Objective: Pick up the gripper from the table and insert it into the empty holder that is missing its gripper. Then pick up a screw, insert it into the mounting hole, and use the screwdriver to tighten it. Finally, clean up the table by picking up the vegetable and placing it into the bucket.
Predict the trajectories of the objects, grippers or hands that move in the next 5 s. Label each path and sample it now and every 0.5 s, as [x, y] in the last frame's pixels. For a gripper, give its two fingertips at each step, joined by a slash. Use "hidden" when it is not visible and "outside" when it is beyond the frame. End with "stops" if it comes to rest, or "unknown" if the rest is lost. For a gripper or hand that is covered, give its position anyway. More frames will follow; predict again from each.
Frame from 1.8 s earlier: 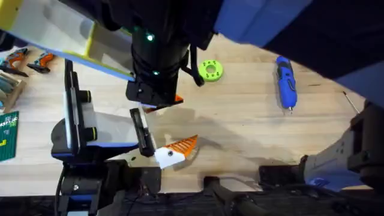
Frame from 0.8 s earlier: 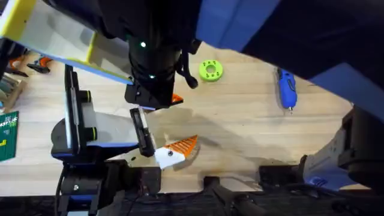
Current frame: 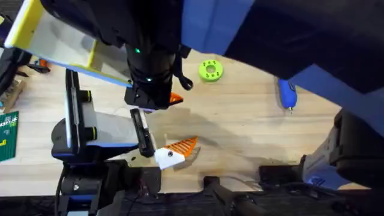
small black screw: hidden hidden [153, 99] [153, 99] [153, 99] [153, 99] [157, 113] [158, 118] stops
left gripper: [183, 100]/[197, 136] [183, 100]/[197, 137] [183, 101]/[197, 137] [183, 101]/[197, 137] [183, 101]/[197, 137] [183, 101]/[197, 137] [188, 112]/[193, 123] [190, 116]/[191, 118] stops
right gripper: [152, 101]/[154, 97] [150, 105]/[150, 98] [176, 65]/[175, 60] [225, 67]/[224, 62] [275, 72]/[276, 68] [287, 74]/[287, 69] [286, 74]/[287, 70] [282, 74]/[291, 71] [276, 73]/[298, 72] [270, 74]/[302, 74] [266, 77]/[299, 76]

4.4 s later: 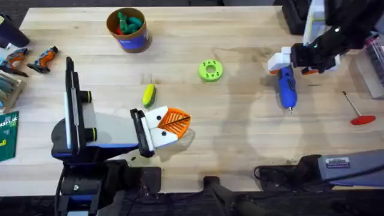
blue electric screwdriver: [287, 83] [287, 83] [287, 83] [287, 83] [286, 83] [296, 55] [311, 8] [258, 2] [216, 9] [181, 24] [164, 41]
right gripper: [271, 73]/[303, 74] [265, 77]/[298, 76] [270, 76]/[301, 76] [273, 78]/[294, 77] [277, 77]/[292, 76] [287, 48]/[304, 48] [305, 0]/[323, 0] [252, 0]/[268, 0] [208, 5]/[221, 1] [171, 13]/[180, 3] [152, 42]/[161, 27]

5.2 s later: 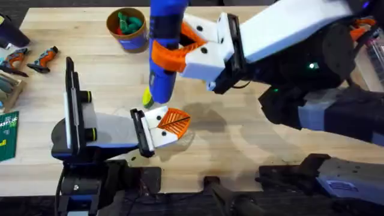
blue electric screwdriver: [165, 46] [163, 53] [161, 59] [160, 59] [159, 60] [159, 61] stops
right gripper: [154, 53]/[162, 37] [152, 65]/[160, 45] [149, 74]/[158, 52] [149, 74]/[158, 53] [148, 76]/[157, 54] [148, 76]/[157, 55] [148, 76]/[157, 55] [147, 78]/[156, 56] stops

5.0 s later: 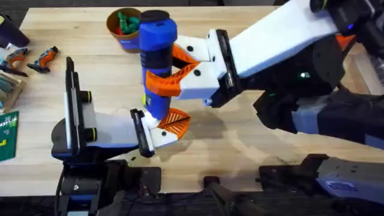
blue electric screwdriver: [157, 64] [157, 64] [156, 52] [171, 45] [240, 51] [265, 65] [261, 71] stops
small black screw: hidden hidden hidden [158, 118] [158, 118] [158, 118] [156, 108] [153, 99] hidden hidden hidden
left gripper: [190, 116]/[191, 118] [190, 116]/[191, 118] [190, 116]/[191, 118] [190, 116]/[191, 118] [190, 116]/[191, 118] [190, 116]/[191, 118] [187, 108]/[194, 128] [178, 97]/[194, 132] [152, 81]/[179, 104] [127, 72]/[164, 83] [125, 87]/[159, 91]
right gripper: [147, 80]/[155, 58] [146, 80]/[155, 58] [138, 47]/[150, 30] [149, 22]/[163, 12] [220, 44]/[231, 35] [251, 71]/[255, 59] [254, 67]/[258, 54] [260, 62]/[269, 47] [266, 78]/[291, 63] [269, 91]/[307, 77] [268, 93]/[305, 79]

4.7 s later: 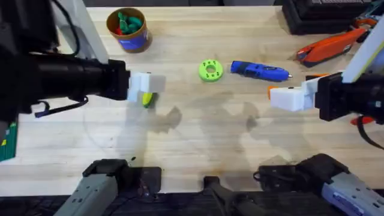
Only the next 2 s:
yellow and green toy corn: [149, 95] [149, 95] [142, 73] [130, 36] [124, 14]
left gripper: [120, 79]/[157, 86] [129, 92]/[160, 95] [128, 75]/[152, 76] [121, 37]/[137, 38] [117, 14]/[128, 15]

